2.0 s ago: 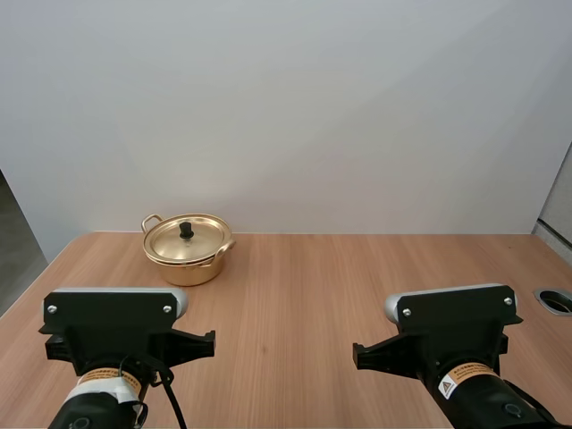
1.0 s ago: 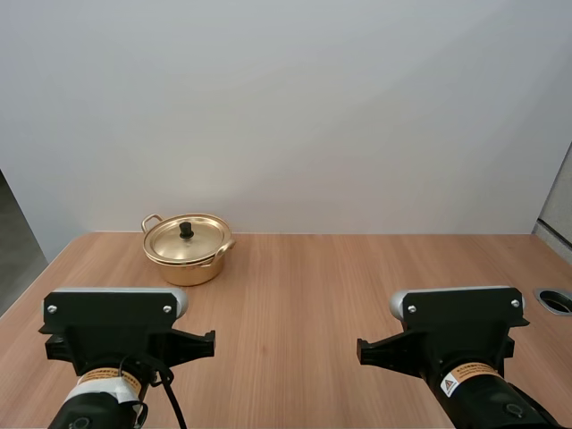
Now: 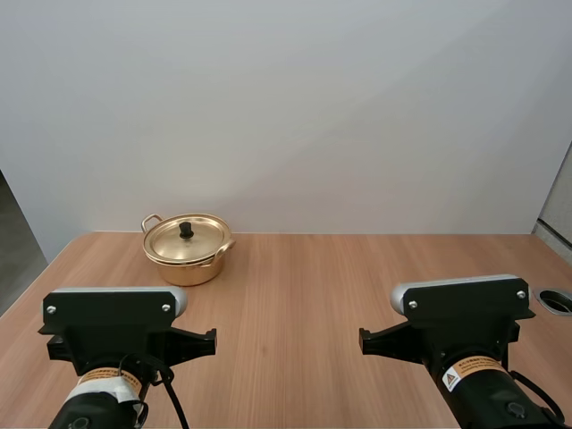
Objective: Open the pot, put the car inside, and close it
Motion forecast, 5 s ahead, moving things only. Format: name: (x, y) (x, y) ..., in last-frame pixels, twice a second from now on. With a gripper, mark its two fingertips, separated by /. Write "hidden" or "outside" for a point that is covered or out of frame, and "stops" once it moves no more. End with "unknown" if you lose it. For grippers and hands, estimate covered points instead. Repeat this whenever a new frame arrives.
gold pot lid with black knob: (187, 238) (187, 238) (187, 238) (187, 238) (187, 238) (187, 238) (187, 238) (189, 239) (185, 206) (172, 138) (165, 105)
robot's left gripper: (161, 302)/(161, 302) (156, 293)/(156, 293) (128, 158)/(128, 158) (115, 126)/(116, 127) (89, 119)/(146, 139) (159, 190)/(201, 195) (173, 218)/(211, 222) (177, 222)/(212, 228) (185, 201)/(199, 203) (158, 97)/(176, 100) (157, 75)/(177, 79)
robot's right gripper: (410, 295)/(410, 295) (414, 240)/(414, 240) (428, 164)/(428, 164) (422, 140)/(422, 140) (377, 206)/(423, 195) (373, 229)/(420, 221) (381, 236)/(429, 228) (381, 238)/(430, 230) (381, 238)/(430, 230) (393, 283)/(443, 280) (407, 314)/(454, 304)

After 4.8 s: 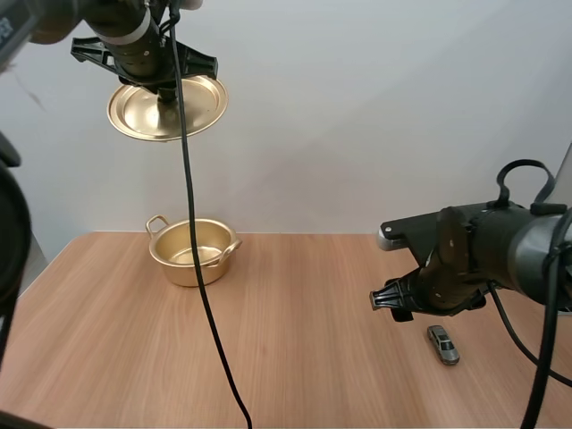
gold pot lid with black knob: (167, 107) (161, 102) (156, 97) (143, 86) (104, 53) (66, 20) (45, 6) (39, 5) (40, 6) (40, 6) (47, 41)
gray toy car: (443, 345) (444, 345) (445, 344) (432, 333) (368, 278) (304, 223) (245, 201) (208, 230) (193, 242) (186, 257) (184, 260)
robot's left gripper: (161, 83)/(181, 86) (147, 62)/(169, 67) (145, 65)/(168, 70) (145, 64)/(168, 69) outside/(131, 1) outside outside outside outside outside outside
robot's right gripper: (397, 308)/(445, 300) (409, 328)/(457, 323) (435, 337)/(483, 341) (433, 346)/(455, 350) (406, 234)/(426, 233) (302, 196)/(319, 190) (232, 192)/(248, 184) (187, 221)/(202, 213) (184, 237)/(198, 229) (161, 235)/(186, 209) (243, 174)/(243, 174)

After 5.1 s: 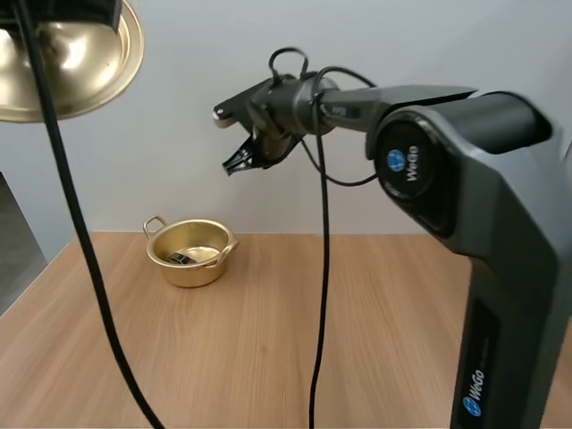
gold pot lid with black knob: (49, 50) (131, 167) (154, 192) (176, 216) (187, 233) (190, 240) stops
robot's left gripper: outside/(50, 10) (114, 130)/(137, 137) (167, 184)/(183, 186) (178, 203)/(192, 205) (182, 213)/(196, 215) (186, 233)/(199, 234) (179, 217)/(211, 222) (168, 155)/(190, 162) (115, 103)/(115, 103) (159, 175)/(159, 175) (160, 181)/(160, 181)
robot's right gripper: (263, 161)/(263, 161) (335, 93)/(335, 93) outside outside outside outside outside outside outside (491, 150)/(491, 150) (433, 239)/(433, 239)

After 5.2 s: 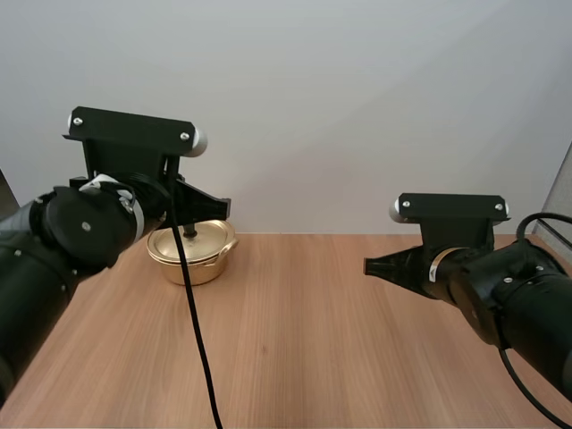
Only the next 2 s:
robot's left gripper: (173, 179)/(173, 179) (176, 233)/(176, 233) (168, 265)/(168, 265) (172, 300)/(172, 300) (171, 297)/(171, 297)
robot's right gripper: (426, 249)/(426, 249) (385, 306)/(385, 306) (396, 309)/(396, 309) (425, 313)/(425, 313) (430, 308)/(430, 308)

